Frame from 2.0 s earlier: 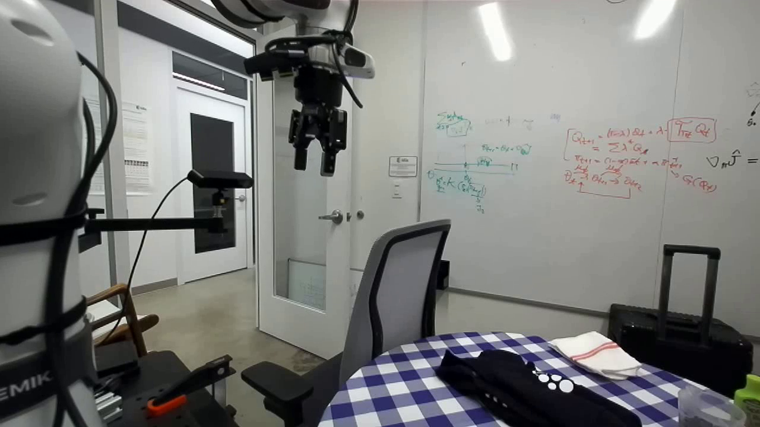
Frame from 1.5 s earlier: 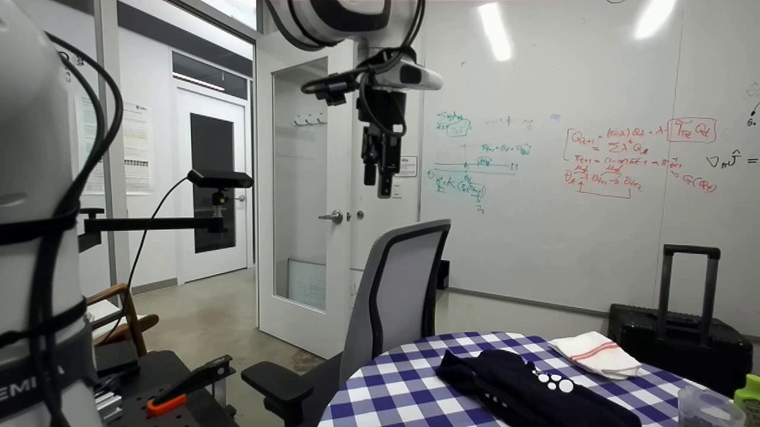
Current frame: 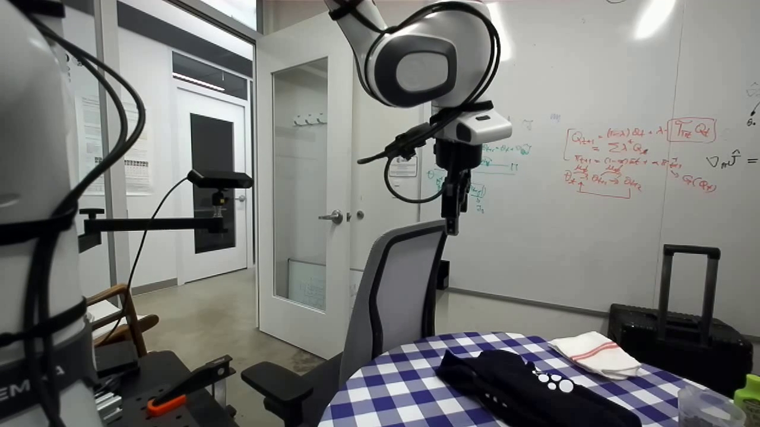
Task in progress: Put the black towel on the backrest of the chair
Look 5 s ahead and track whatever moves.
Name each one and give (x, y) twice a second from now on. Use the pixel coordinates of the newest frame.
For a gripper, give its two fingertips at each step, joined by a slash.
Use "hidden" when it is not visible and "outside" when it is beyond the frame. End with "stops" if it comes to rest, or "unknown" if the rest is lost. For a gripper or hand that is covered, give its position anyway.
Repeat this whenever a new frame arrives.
gripper: (453, 234)/(461, 213) (495, 262)/(514, 236) (538, 308)/(570, 281) (530, 347)/(568, 324) (510, 360)/(544, 339) (523, 359)/(553, 339) (515, 368)/(545, 351) (498, 385)/(528, 369) (498, 402)/(517, 391) (504, 399)/(508, 397) (497, 403)/(511, 395)

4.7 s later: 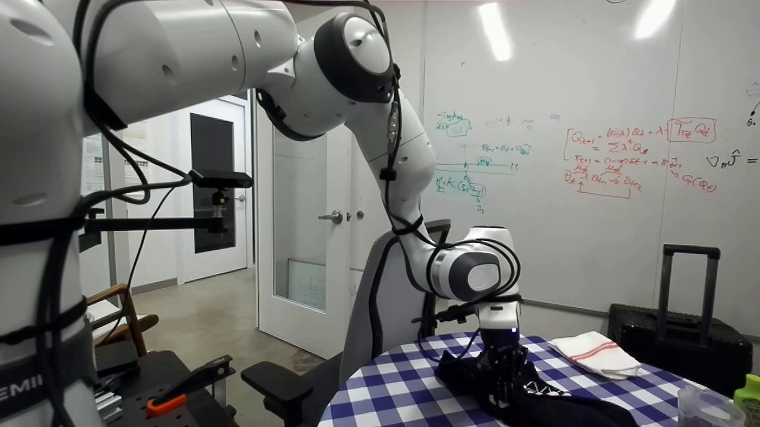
black towel: (528, 390) (528, 391) (529, 391) (531, 390) (539, 383) (551, 353) (538, 311) (508, 261) (474, 221) (445, 231) (438, 246)
gripper: (504, 400)/(508, 398) (493, 403)/(513, 392) (500, 392)/(523, 379) (513, 385)/(522, 379) (529, 359)/(530, 358) (553, 270)/(555, 269) (541, 210)/(542, 209) (508, 152)/(509, 151) (459, 121)/(460, 120) (408, 142)/(409, 141) (371, 185)/(374, 182)

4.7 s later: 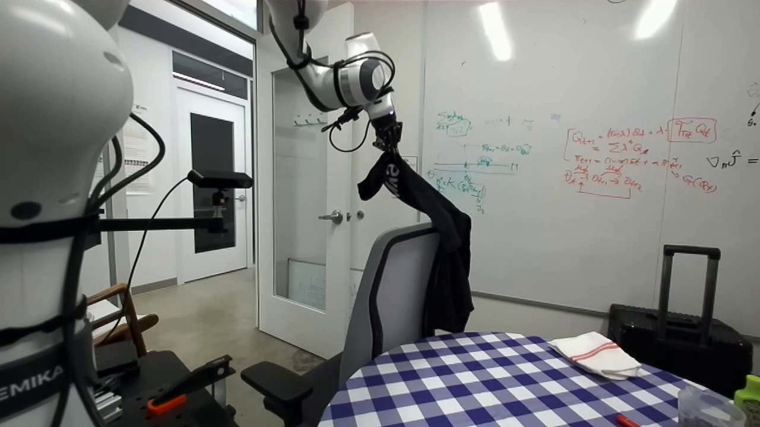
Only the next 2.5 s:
black towel: (435, 235) (440, 252) (445, 269) stops
gripper: (396, 158)/(397, 157) (362, 189)/(368, 184) (361, 183)/(372, 172) (422, 171)/(429, 163) (490, 197)/(481, 195) (500, 248)/(472, 238)

